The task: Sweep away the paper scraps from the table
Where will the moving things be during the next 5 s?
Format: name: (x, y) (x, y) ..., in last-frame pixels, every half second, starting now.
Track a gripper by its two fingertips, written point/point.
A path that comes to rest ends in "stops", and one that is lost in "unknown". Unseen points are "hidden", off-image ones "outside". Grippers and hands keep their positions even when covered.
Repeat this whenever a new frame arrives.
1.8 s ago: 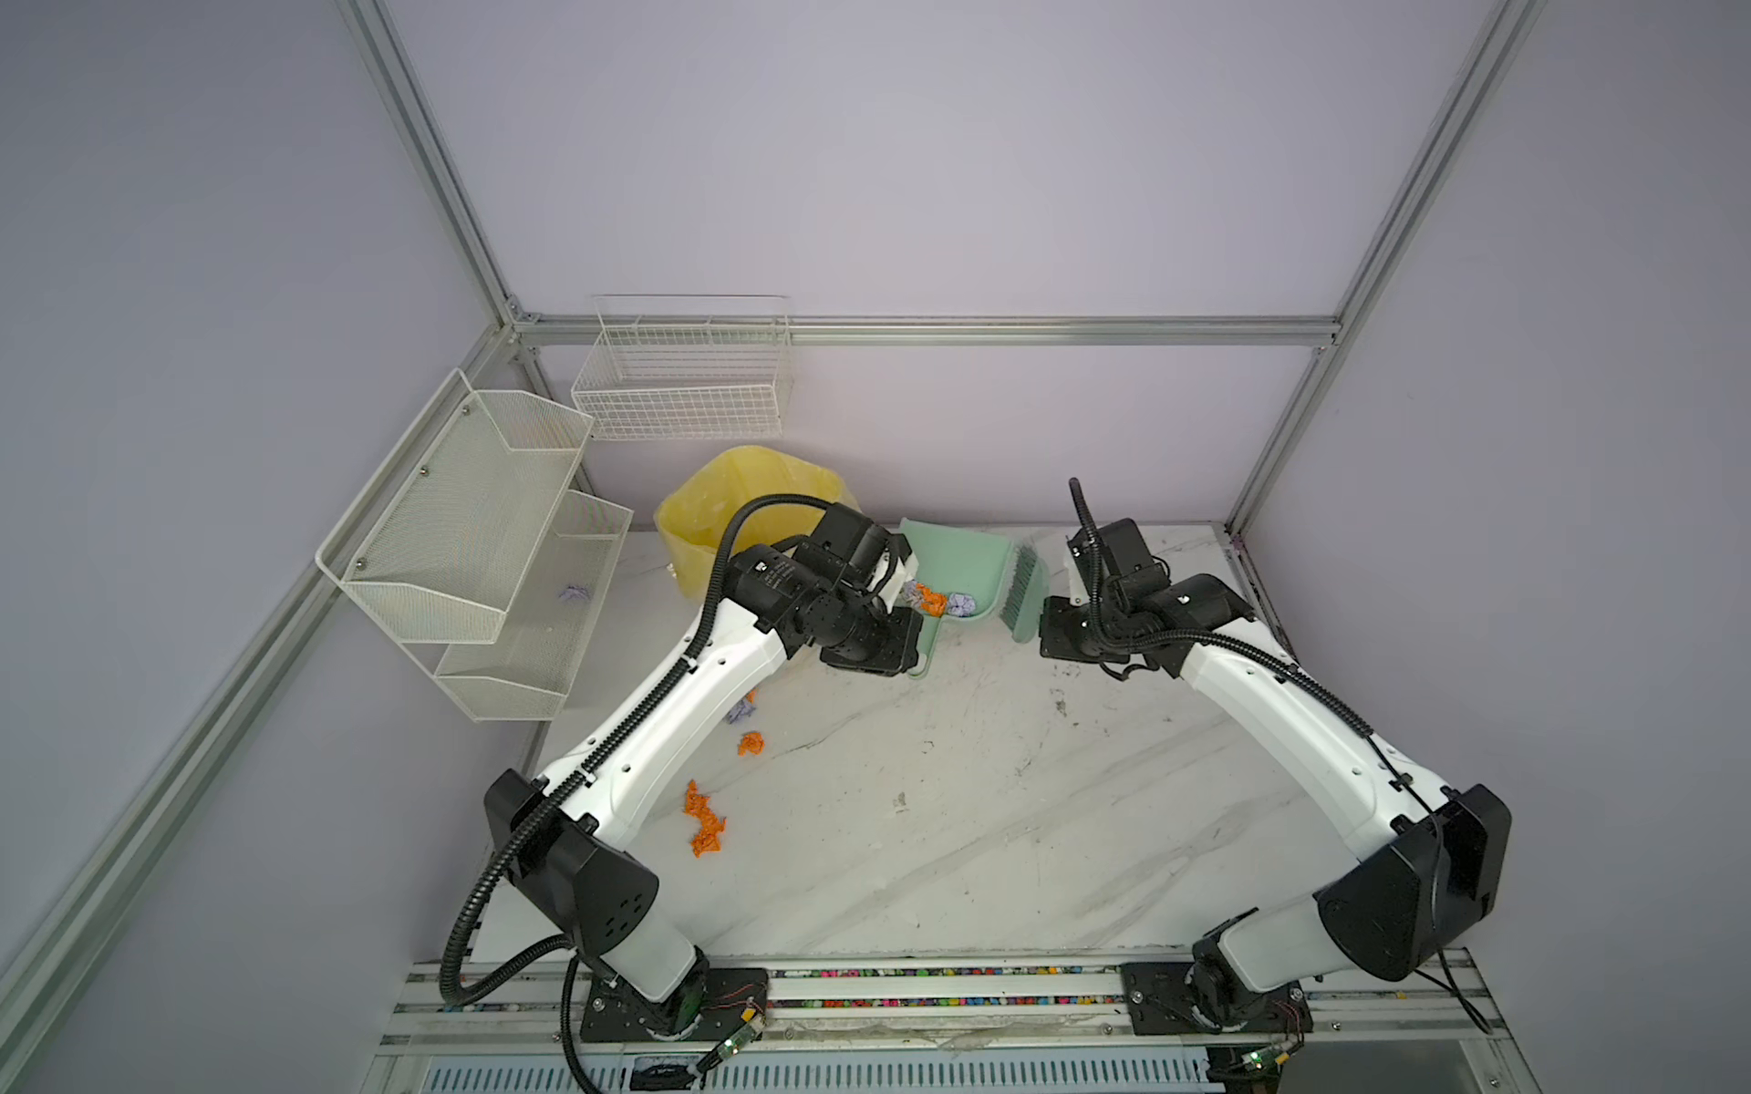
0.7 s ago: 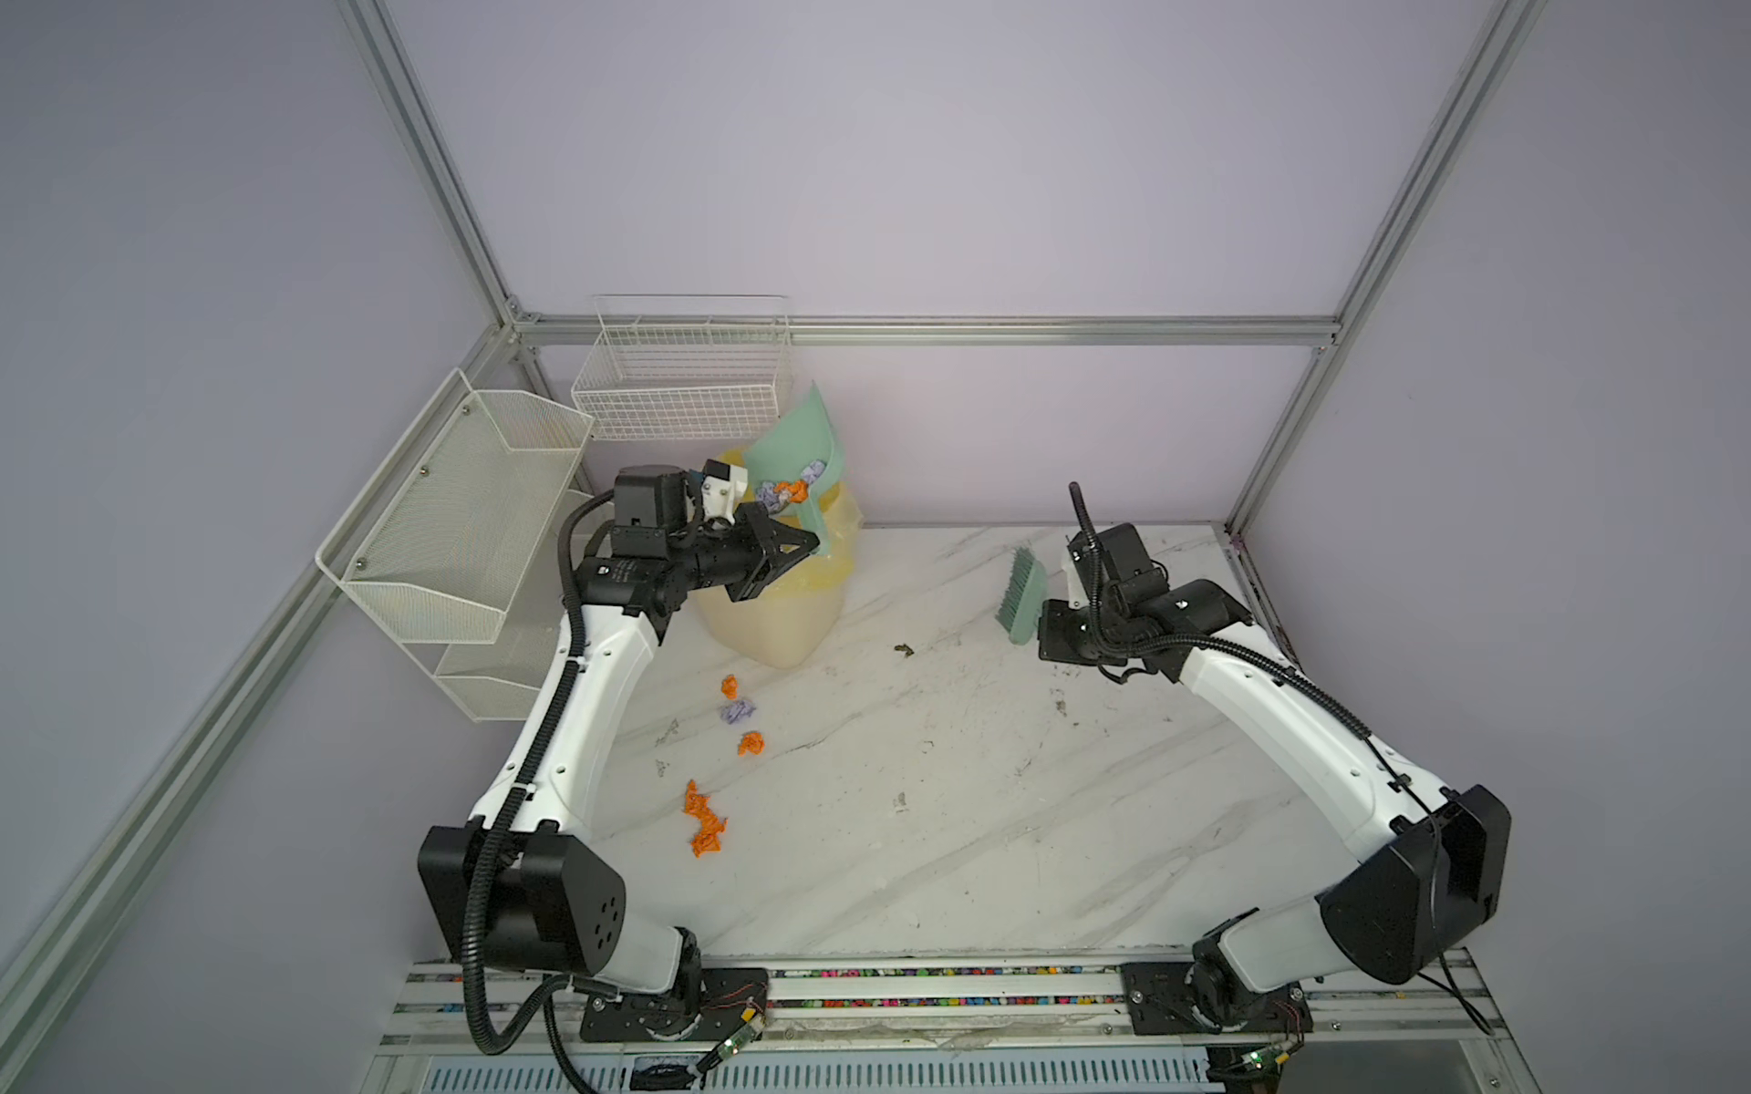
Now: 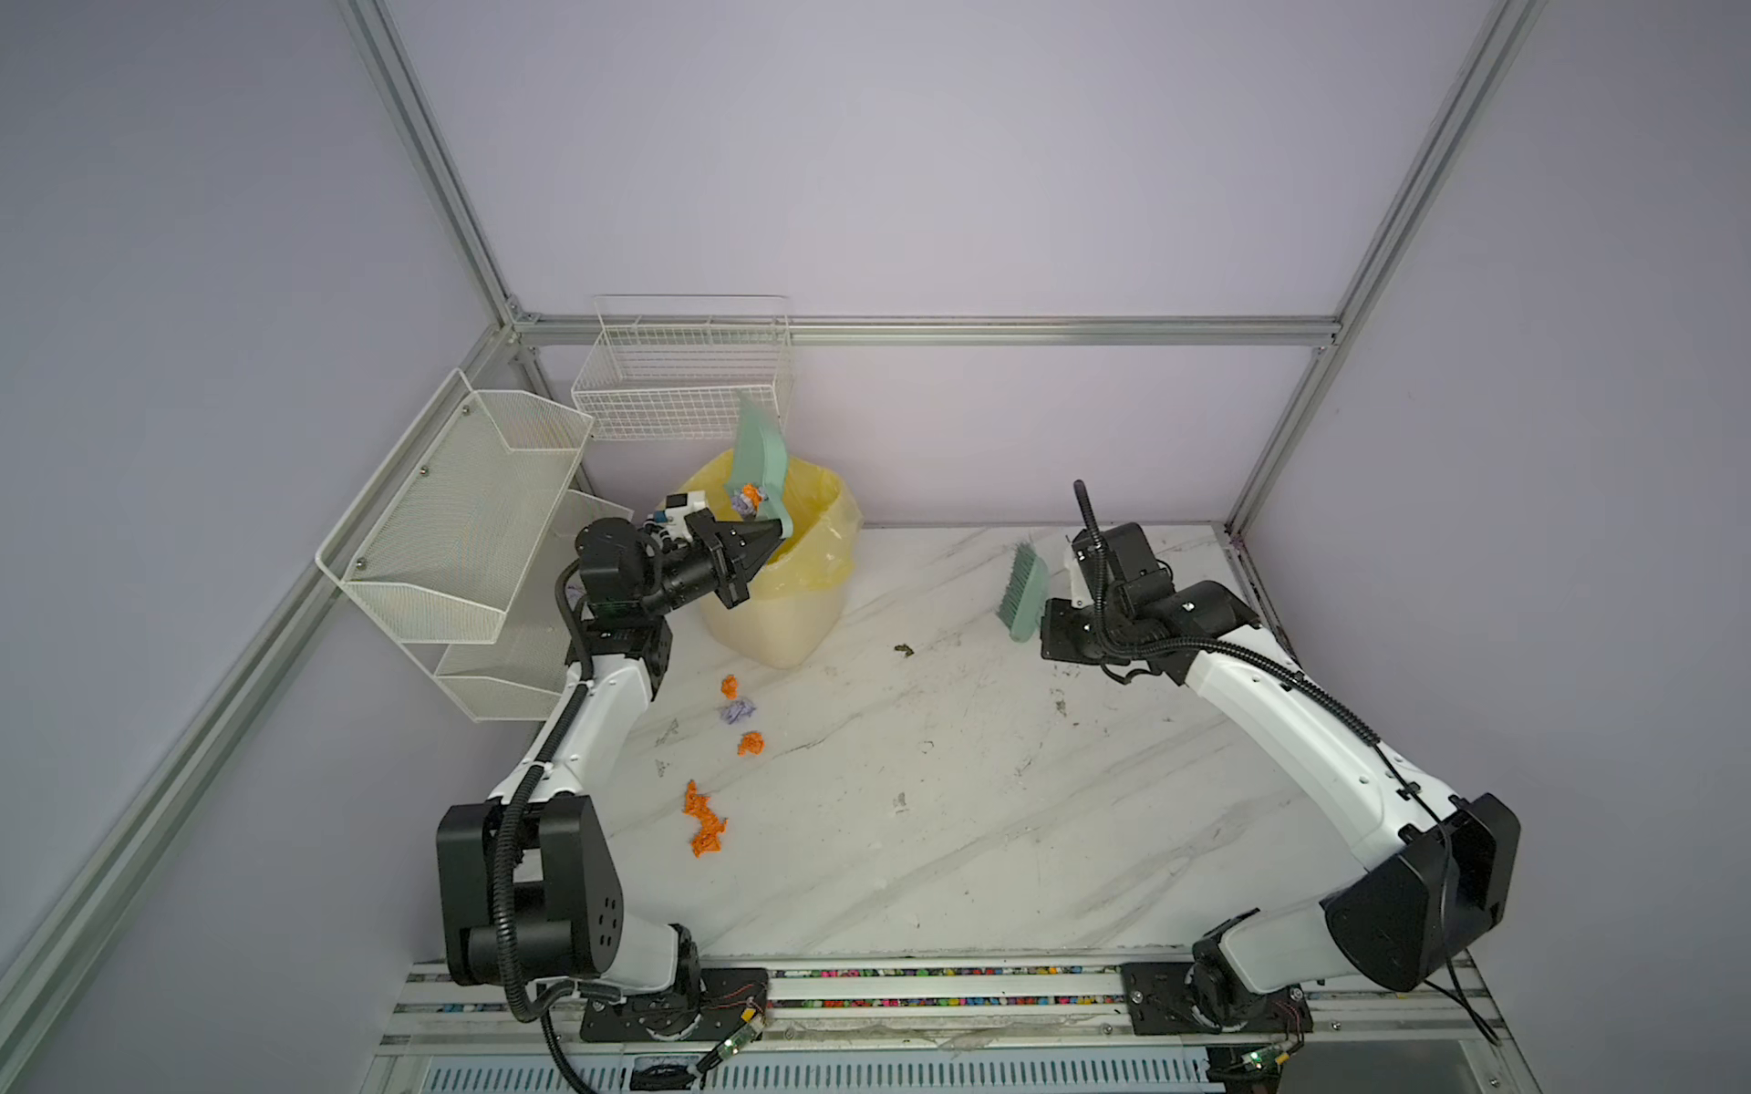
green dustpan: (758, 465) (751, 460) (739, 457) (752, 461) (778, 492) (788, 527) (792, 541) (802, 551) (864, 546) (915, 580) (960, 624)
green hand brush: (1029, 593) (1029, 589) (1023, 577) (1023, 573) (1023, 572) (1017, 571) (1014, 568) (1008, 564) stops
robot's left gripper: (785, 527)/(785, 527) (780, 523)/(780, 523) (775, 522)/(775, 522) (786, 528)/(786, 528) (801, 556)/(801, 556) (811, 607)/(811, 607) (811, 626)/(811, 626) (817, 636)/(817, 636) (863, 633)/(863, 633) (898, 668)/(898, 668) (918, 713)/(918, 713)

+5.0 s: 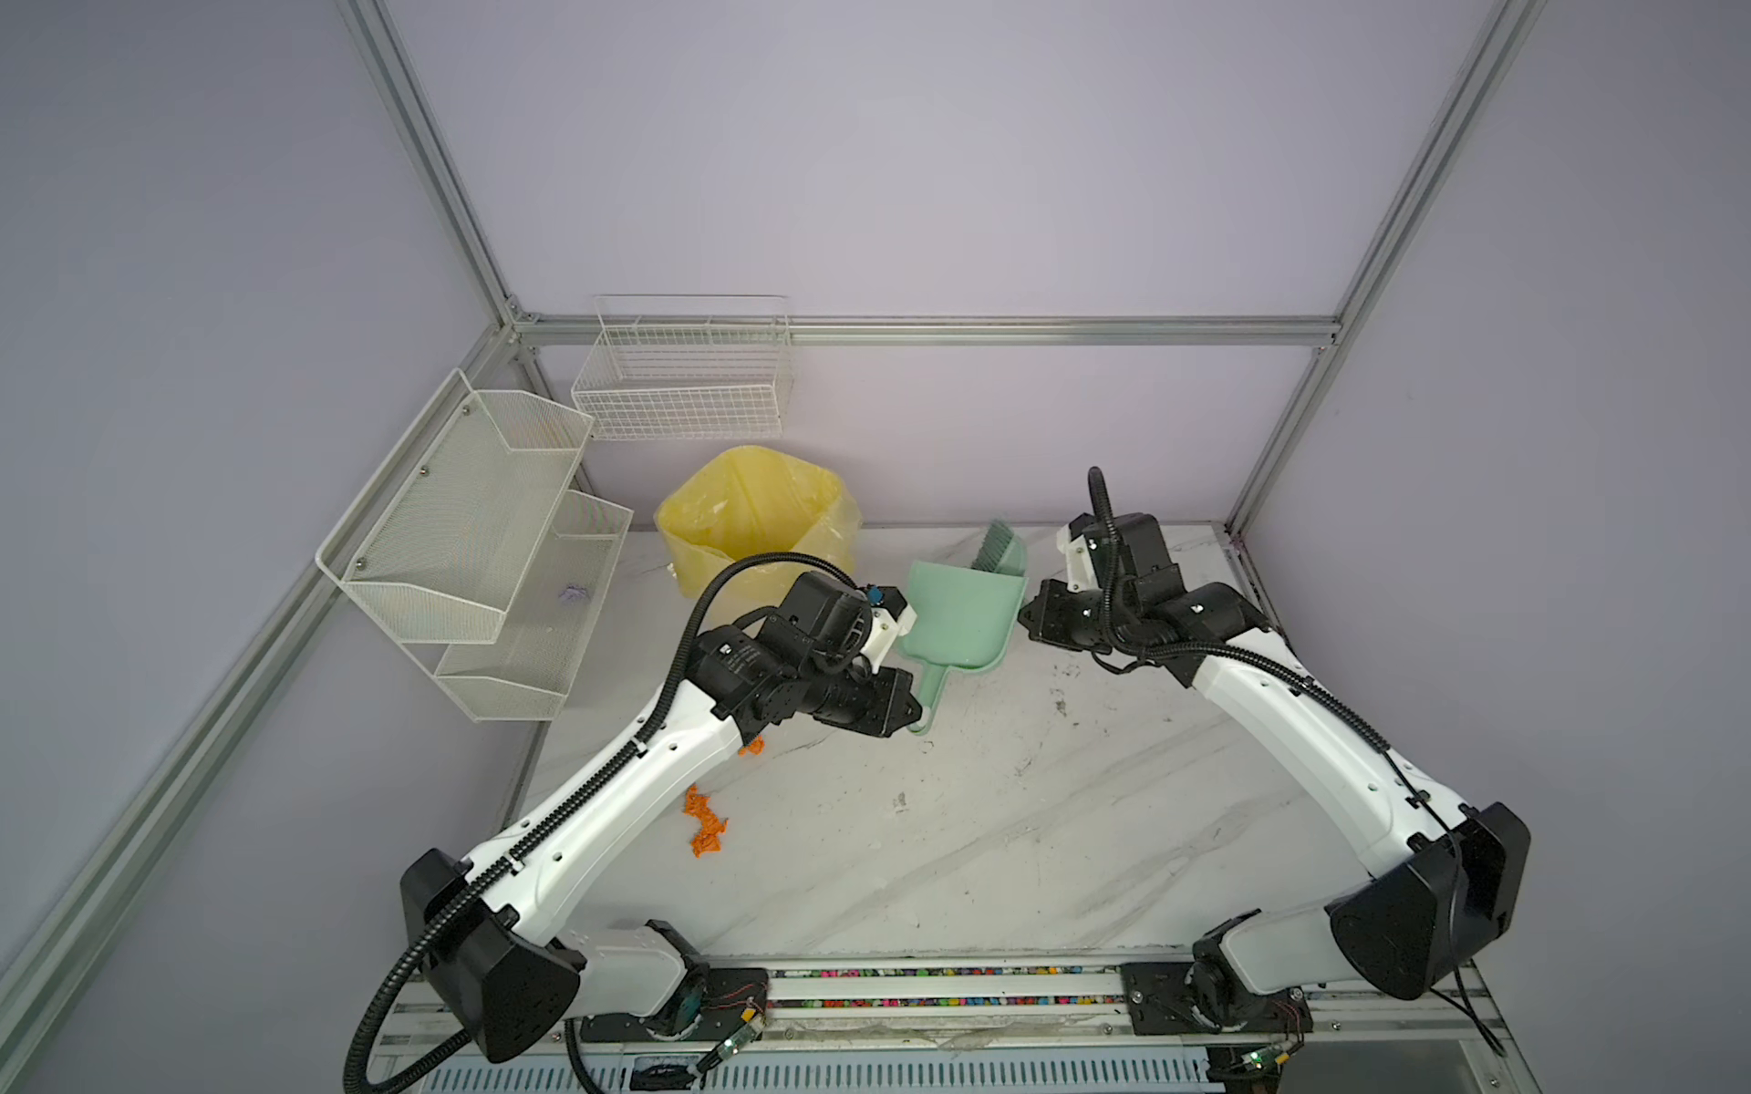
green dustpan: (960, 624) (930, 654) (898, 680) (865, 698) (832, 717) (804, 725) (784, 719) (769, 712) (753, 705) (732, 696) (712, 690)
green hand brush: (999, 569) (988, 584) (975, 598) (957, 609) (938, 620) (926, 629) (920, 634) (897, 649) (844, 696) (794, 724) (763, 721)
robot's left gripper: (918, 713)/(918, 713) (895, 737)/(895, 737) (864, 780)/(864, 780) (839, 812)/(839, 812) (821, 820)/(821, 820) (787, 822)/(787, 822) (774, 811)/(774, 811) (765, 804)/(765, 804) (755, 793)/(755, 793) (740, 781)/(740, 781) (721, 775)/(721, 775)
robot's right gripper: (1022, 616)/(1026, 617) (1017, 626)/(1022, 627) (1011, 641)/(1015, 642) (1002, 641)/(1006, 642) (983, 652)/(987, 653) (963, 669)/(967, 670) (954, 675)/(958, 676) (945, 684)/(949, 685) (881, 741)/(885, 742) (834, 761)/(838, 761) (796, 756)/(800, 757)

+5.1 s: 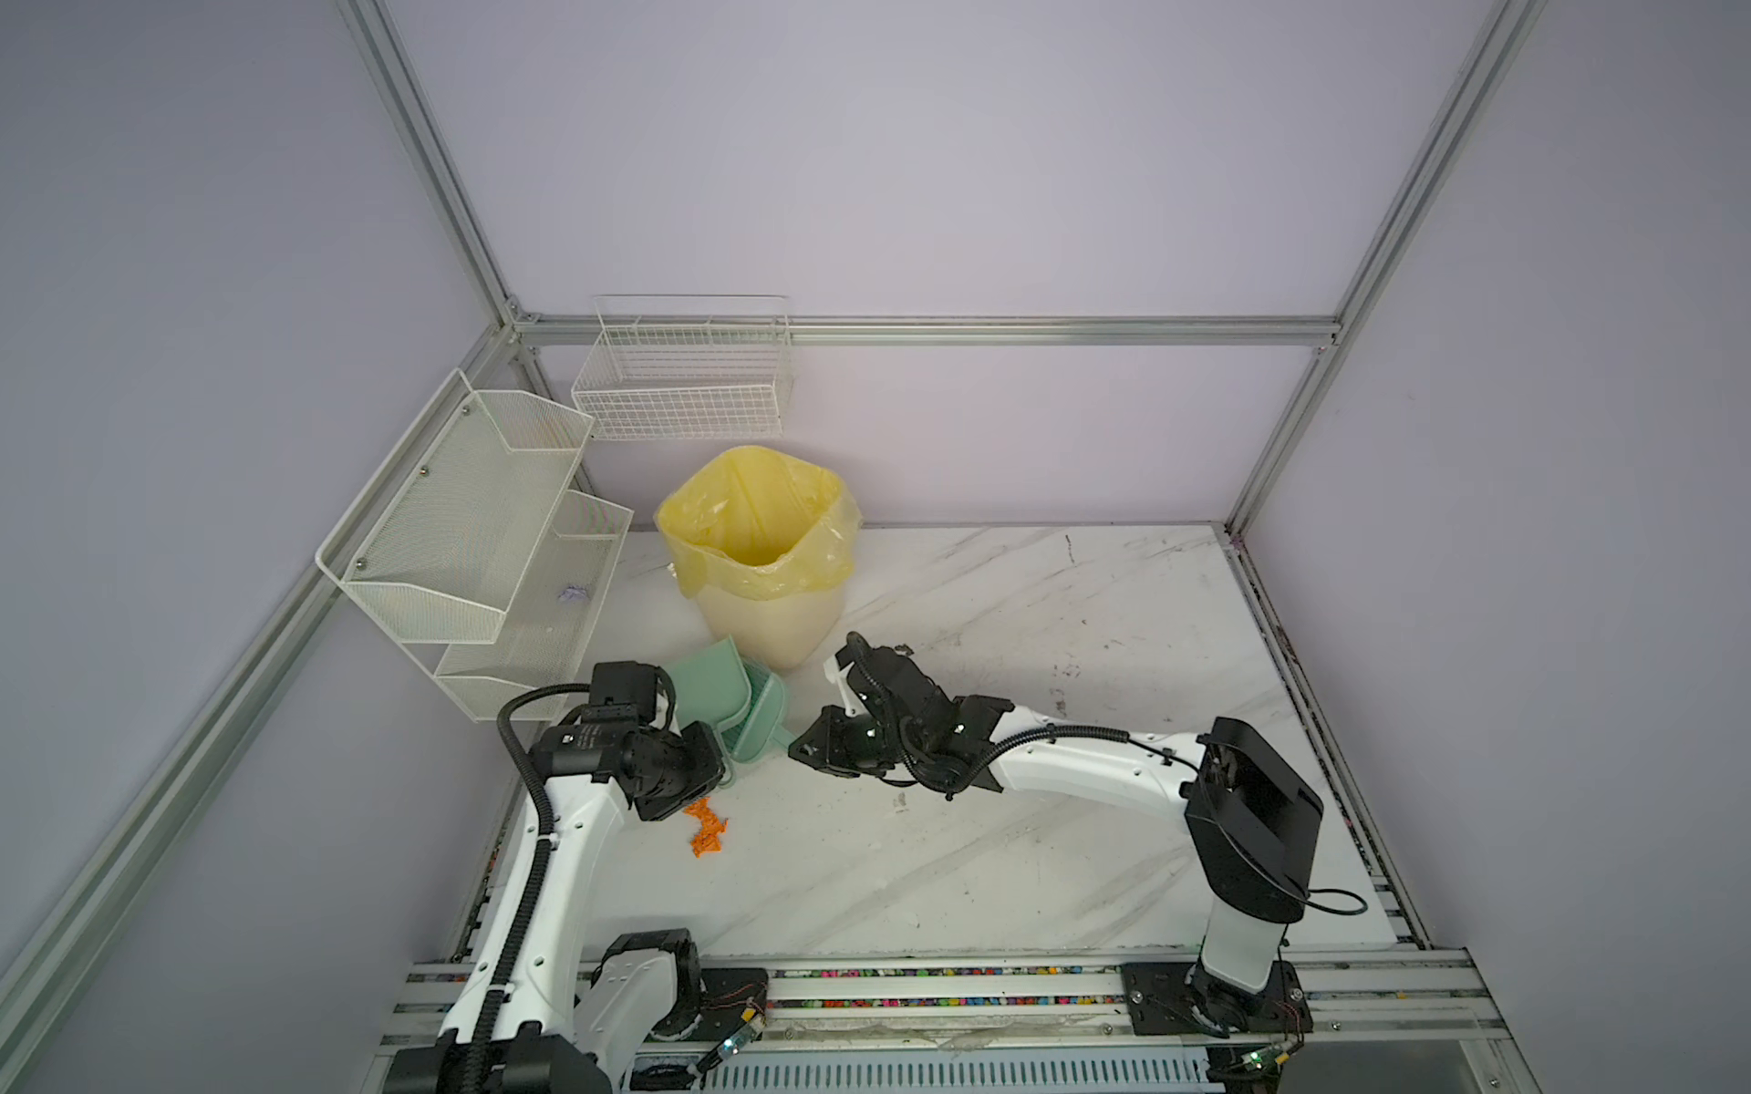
green dustpan: (709, 689) (706, 692) (707, 693) (713, 695) (724, 695) (734, 695) (736, 695) (767, 709) (800, 734) (830, 762) (847, 784)
green hand brush: (758, 719) (737, 716) (736, 714) (771, 716) (781, 711) (791, 707) (791, 703) (845, 694) (888, 657) (914, 604) (916, 584)
robot's left gripper: (719, 775)/(719, 775) (718, 776)/(718, 776) (719, 778)/(719, 778) (724, 778)/(724, 778) (743, 782)/(743, 782) (741, 782)/(741, 782) (740, 783)/(740, 783) (759, 789)/(759, 789) (799, 832)/(799, 832) (834, 862)/(834, 862) (835, 886)/(835, 886)
robot's right gripper: (790, 754)/(794, 755) (761, 755)/(765, 756) (748, 752)/(751, 754) (814, 735)/(818, 738) (899, 731)/(903, 734) (828, 723)/(832, 725) (812, 723)/(816, 725) (884, 720)/(887, 723) (939, 673)/(942, 676) (954, 614)/(959, 615) (929, 624)/(934, 623)

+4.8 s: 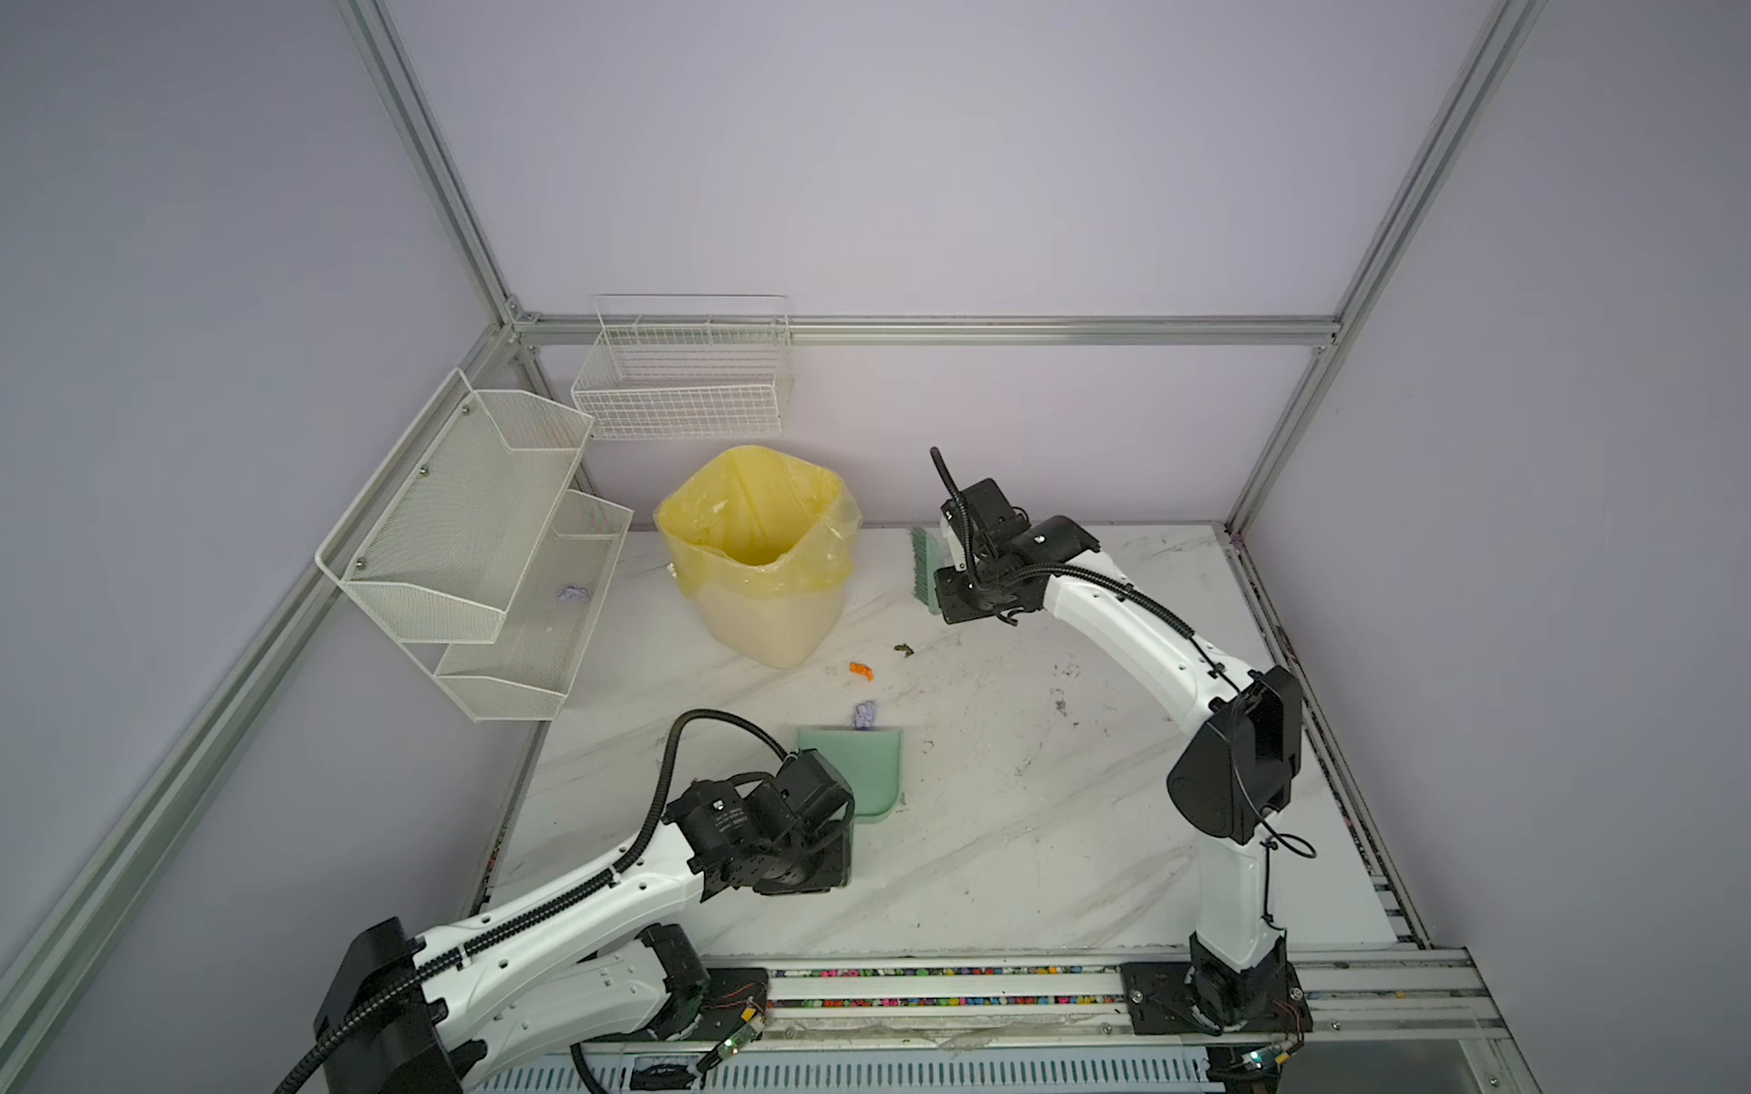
green dustpan: (848, 779) (845, 792) (842, 798) (840, 787) (840, 784) (838, 781) (842, 775) (859, 753) (886, 712) (918, 643) (886, 552)
green hand brush: (930, 572) (894, 604) (860, 633) (854, 671) (854, 729) (852, 752) (887, 691) (940, 619) (981, 583) (1000, 579) (1002, 581)
orange paper scrap: (859, 670) (859, 670) (859, 670) (859, 673) hidden hidden hidden hidden hidden hidden (826, 528)
purple paper scrap: (865, 714) (865, 714) (865, 714) (865, 714) hidden hidden hidden hidden hidden (908, 640) (872, 579)
orange paper scrap: hidden hidden (851, 740) (848, 733) hidden hidden hidden hidden hidden hidden (821, 539)
robot's left gripper: (835, 870)/(835, 870) (842, 890)/(842, 890) (835, 885)/(835, 885) (835, 878)/(835, 878) (833, 871)/(833, 871) (825, 867)/(825, 867) (826, 860)/(826, 860) (842, 841)/(842, 841) (855, 802)/(855, 802) (892, 737)/(892, 737) (869, 635)/(869, 635)
robot's right gripper: (951, 604)/(955, 603) (909, 647)/(913, 644) (903, 658)/(906, 654) (893, 690)/(896, 685) (893, 732)/(895, 727) (902, 780)/(905, 775) (935, 708)/(939, 704) (971, 660)/(976, 659) (1010, 623)/(1014, 623) (1025, 623)/(1029, 624) (1028, 627)/(1032, 628)

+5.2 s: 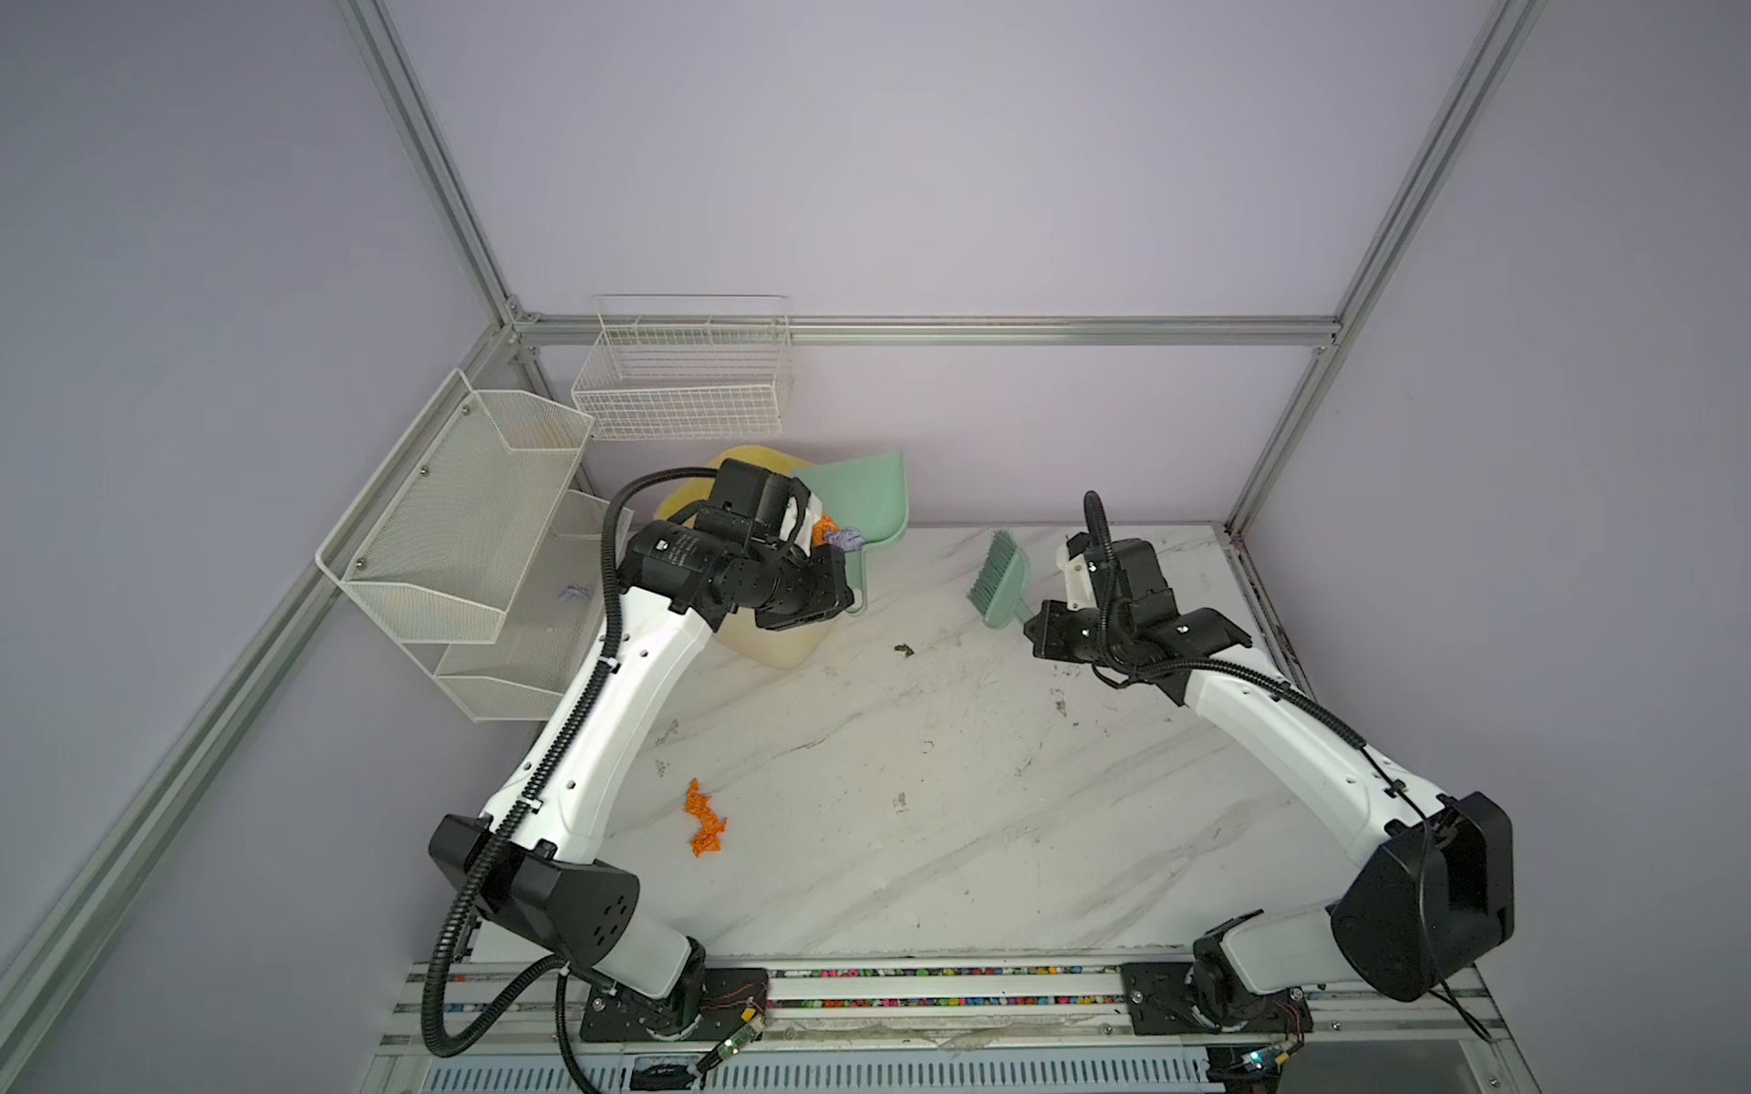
green dustpan: (856, 511) (811, 463) (786, 449) (781, 436) (771, 432) (754, 430) (757, 444) (781, 481) (794, 534) (778, 595) (741, 659)
green hand brush: (1001, 583) (1000, 585) (997, 585) (994, 583) (993, 580) (993, 569) (991, 566) (973, 566) (922, 577) (851, 639) (771, 740)
orange paper scrap: (826, 528) (791, 489) (771, 480) (769, 464) (763, 468) hidden hidden hidden hidden hidden hidden
purple paper scrap: (848, 539) (812, 497) (789, 490) (784, 479) (774, 484) hidden hidden hidden hidden hidden hidden
orange paper scrap: (821, 539) (786, 501) (769, 495) (769, 482) (763, 484) hidden hidden hidden hidden hidden hidden
robot's left gripper: (852, 598)/(852, 598) (825, 543)/(825, 543) (808, 524)/(808, 524) (803, 505)/(803, 505) (798, 506)/(798, 506) (789, 505)/(789, 505) (791, 516)/(791, 516) (801, 554)/(801, 554) (815, 613)/(815, 613) (792, 695)/(792, 695) (751, 762)/(751, 762)
robot's right gripper: (1028, 628)/(1032, 629) (1025, 631)/(1029, 632) (1023, 631)/(1028, 632) (1022, 630)/(1026, 631) (1021, 624)/(1025, 625) (1020, 613)/(1024, 613) (1020, 613)/(1025, 614) (1008, 611)/(1012, 612) (966, 622)/(969, 622) (898, 680)/(902, 680) (823, 771)/(827, 770)

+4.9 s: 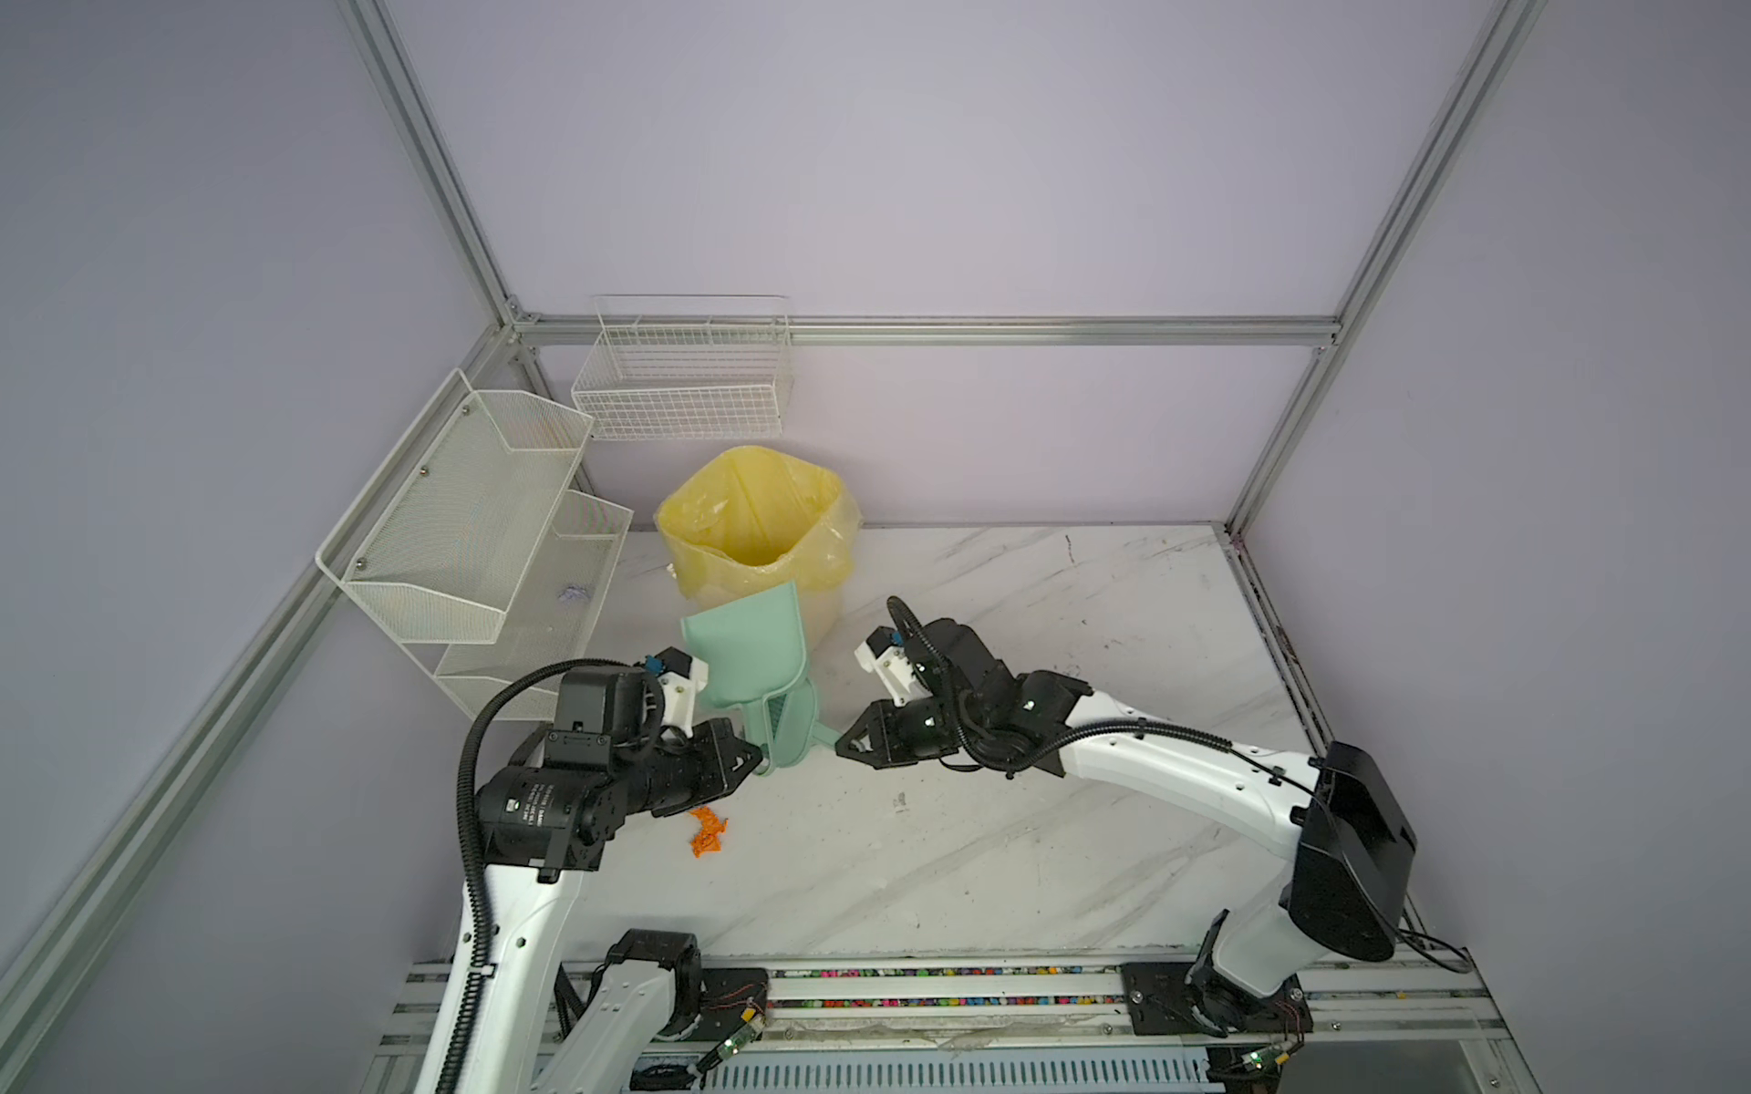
green dustpan: (747, 654) (721, 675) (719, 673) (729, 676) (733, 676) (780, 695) (851, 769) (878, 826) (886, 840) (881, 831) (876, 826)
green hand brush: (788, 725) (707, 796) (667, 830) (717, 814) (826, 755) (903, 697) (985, 593) (1001, 626) (971, 651) (925, 684) (894, 738)
clump of orange paper scraps: (703, 818) (703, 818) (703, 818) hidden (843, 774) (911, 755) (919, 749) (919, 749) (919, 749) (914, 749) hidden
robot's left gripper: (760, 755)/(760, 755) (733, 767)/(733, 767) (728, 763)/(728, 763) (729, 764)/(729, 764) (732, 761)/(732, 761) (769, 781)/(769, 781) (823, 859)/(823, 859) (843, 912)/(843, 912) stops
robot's right gripper: (838, 751)/(842, 751) (753, 804)/(757, 804) (716, 841)/(720, 842) (760, 823)/(763, 824) (871, 770)/(875, 772) (943, 721)/(947, 723) (1009, 623)/(1014, 624) (1023, 646)/(1028, 645) (988, 670)/(993, 669) (953, 712)/(958, 710) (914, 782)/(919, 778)

